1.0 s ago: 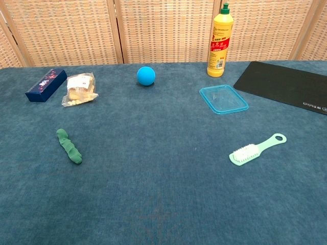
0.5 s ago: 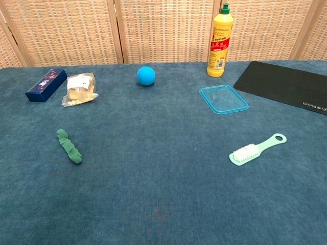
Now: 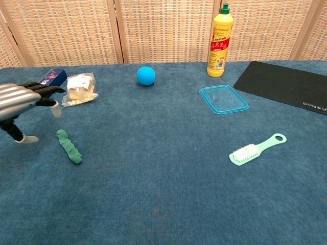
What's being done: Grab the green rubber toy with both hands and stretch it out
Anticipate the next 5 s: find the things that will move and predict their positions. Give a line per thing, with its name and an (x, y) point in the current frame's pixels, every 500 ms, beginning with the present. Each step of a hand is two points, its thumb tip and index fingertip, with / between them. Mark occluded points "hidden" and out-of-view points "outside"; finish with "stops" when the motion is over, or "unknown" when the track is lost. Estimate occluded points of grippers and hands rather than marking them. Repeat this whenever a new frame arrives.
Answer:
green rubber toy: (69, 146) (69, 146) (70, 146) (70, 146) (69, 142) (81, 118) (144, 77) (194, 68) (217, 69) (219, 74) (223, 75)
left robot hand: (38, 139)/(58, 116) (55, 144)/(70, 130) (62, 147)/(73, 137) (65, 147)/(71, 140) (64, 143)/(69, 137) (75, 122)/(80, 114) (142, 92)/(145, 82) (190, 83)/(193, 76) (212, 83)/(213, 77) (214, 87)/(214, 80) (217, 87)/(216, 80)
right robot hand: outside outside outside outside outside outside outside (297, 73)/(262, 25) (252, 68)/(226, 36) (239, 67)/(220, 45) (235, 68)/(220, 51)

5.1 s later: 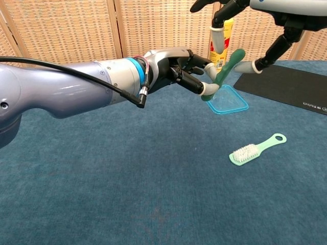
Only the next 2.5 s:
green rubber toy: (223, 75) (224, 71) (227, 68) (226, 63) (221, 56) (207, 43)
left robot hand: (218, 87)/(217, 80) (221, 85)/(220, 79) (220, 84)/(219, 78) (212, 81)/(211, 76) (196, 76)/(197, 72) (153, 67)/(154, 64)
right robot hand: (235, 69)/(220, 53) (230, 63)/(225, 55) (236, 58)/(232, 53) (244, 49)/(241, 45) (252, 36)/(249, 31) (270, 17)/(268, 13)

